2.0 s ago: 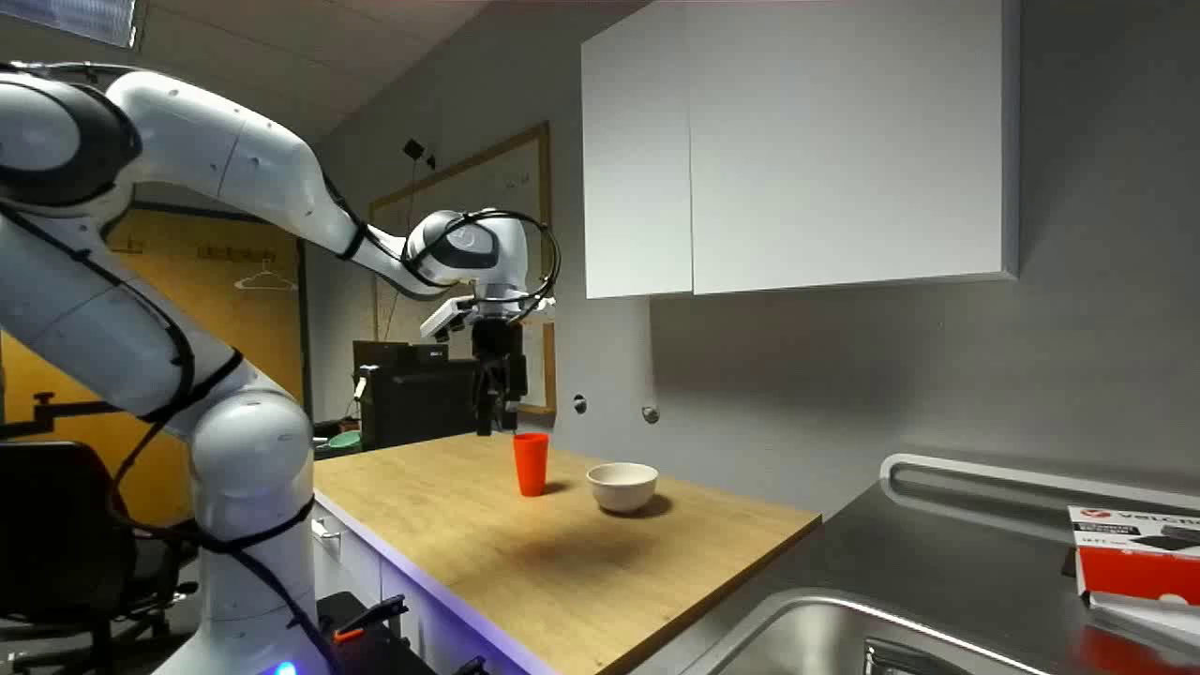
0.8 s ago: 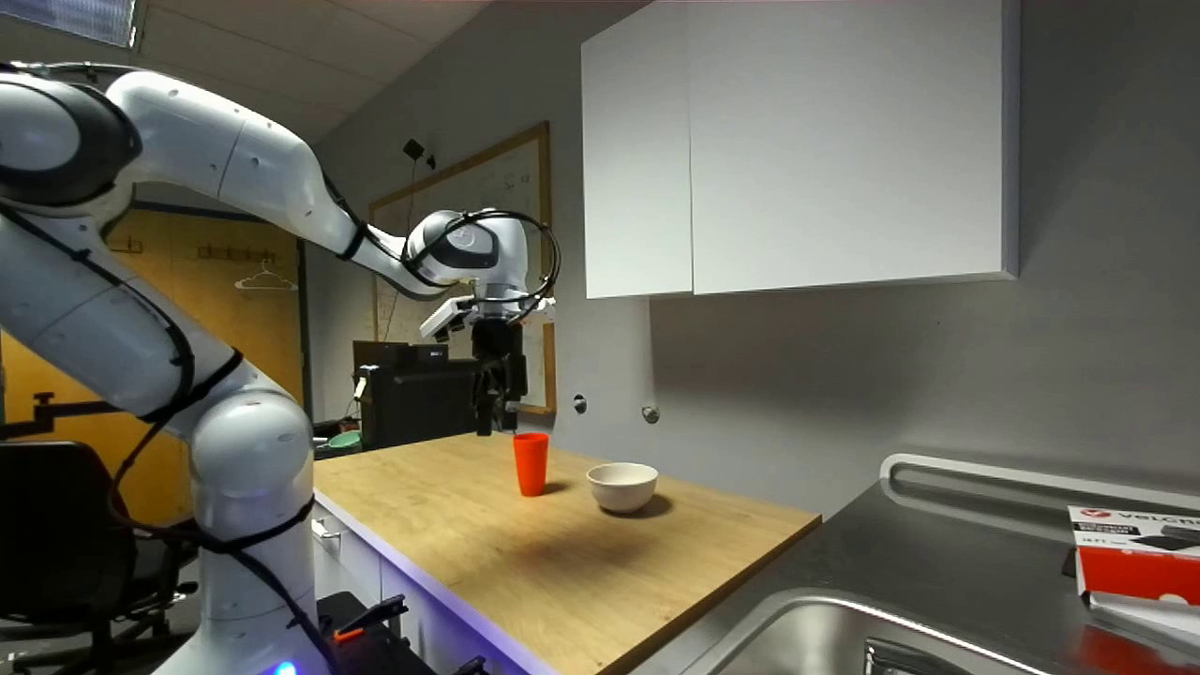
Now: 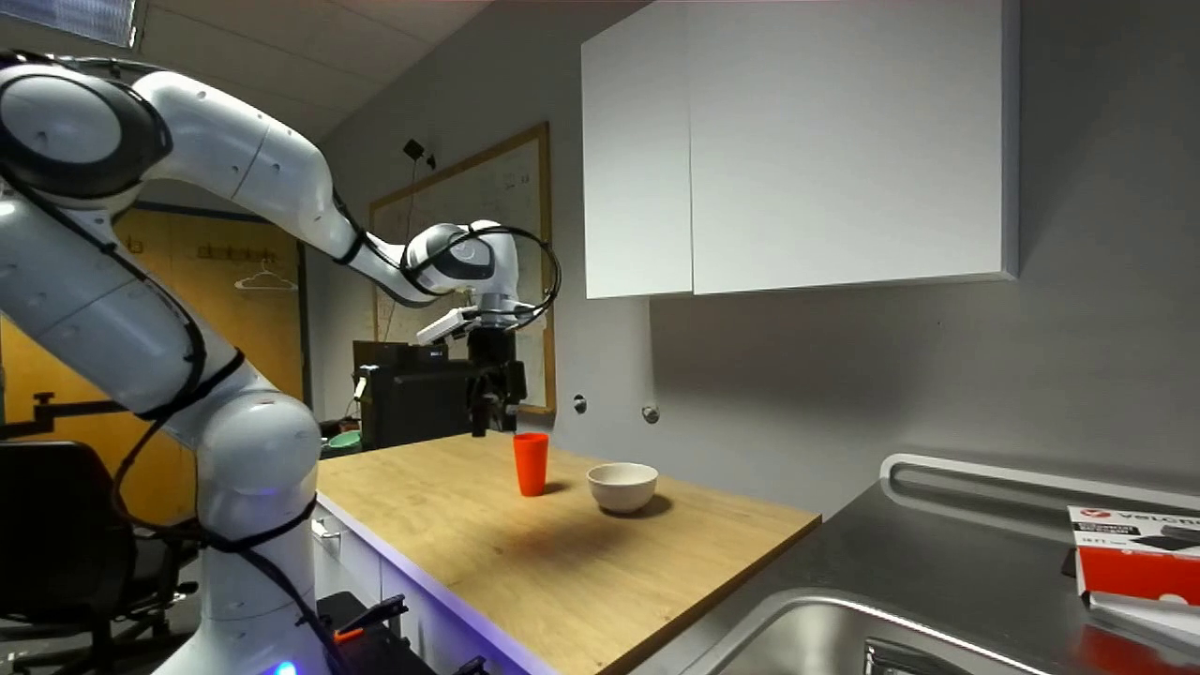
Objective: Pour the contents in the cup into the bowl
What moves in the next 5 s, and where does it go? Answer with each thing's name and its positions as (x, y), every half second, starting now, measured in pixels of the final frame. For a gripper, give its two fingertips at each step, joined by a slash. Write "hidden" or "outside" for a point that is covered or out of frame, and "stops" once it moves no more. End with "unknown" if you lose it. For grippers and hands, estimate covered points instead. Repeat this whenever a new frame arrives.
red plastic cup: (531, 463) (531, 463) (531, 463) (531, 463) (531, 463) (531, 463) (539, 466) (539, 467) (539, 453) (542, 415) (557, 408)
gripper: (511, 430)/(482, 436) (511, 421)/(479, 426) (513, 411)/(479, 416) (526, 421)/(493, 424) (527, 432)/(494, 432) (533, 453)/(501, 450) (532, 463)/(519, 461) (531, 454)/(529, 454) (525, 439)/(523, 439) (528, 398)/(525, 398) (546, 389)/(544, 389)

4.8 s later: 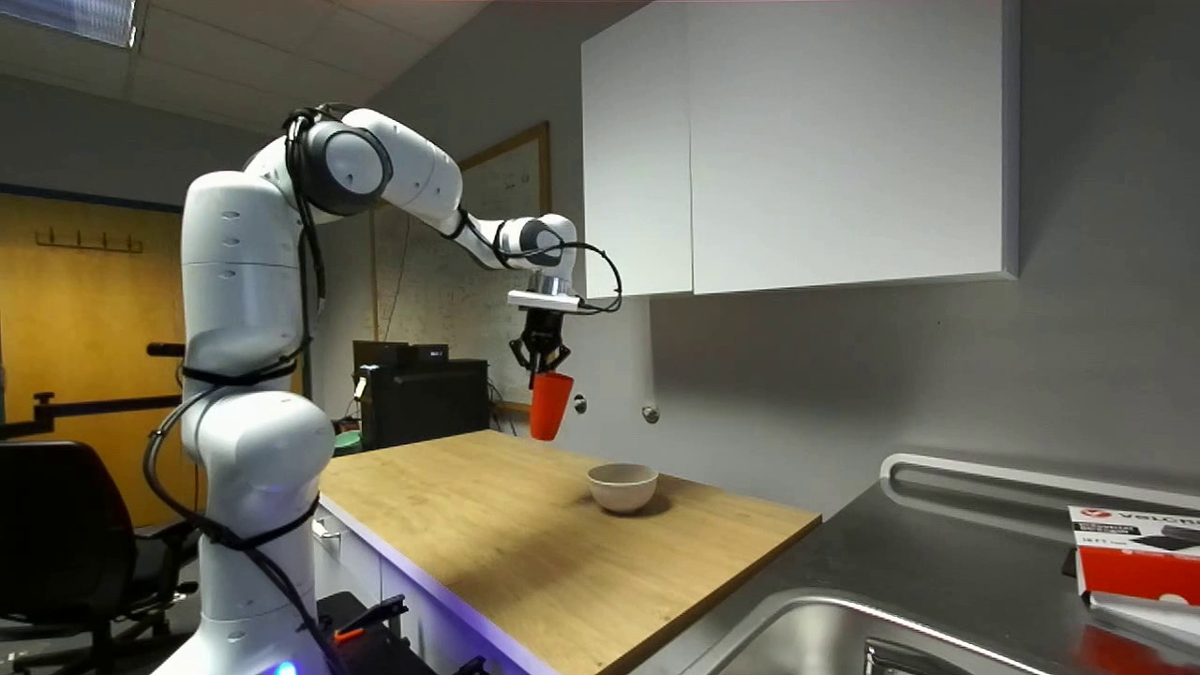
red plastic cup: (549, 405) (569, 413) (574, 422) (572, 431) (572, 434) (569, 432) (563, 431) (565, 428) (566, 422) (570, 414) (576, 415)
gripper: (537, 388)/(534, 388) (560, 394)/(558, 393) (566, 404)/(564, 403) (567, 412)/(565, 411) (572, 416)/(570, 415) (567, 414)/(565, 412) (565, 414)/(564, 412) (571, 413)/(570, 411) (574, 407)/(573, 405) (578, 400)/(577, 398) (586, 404)/(586, 402)

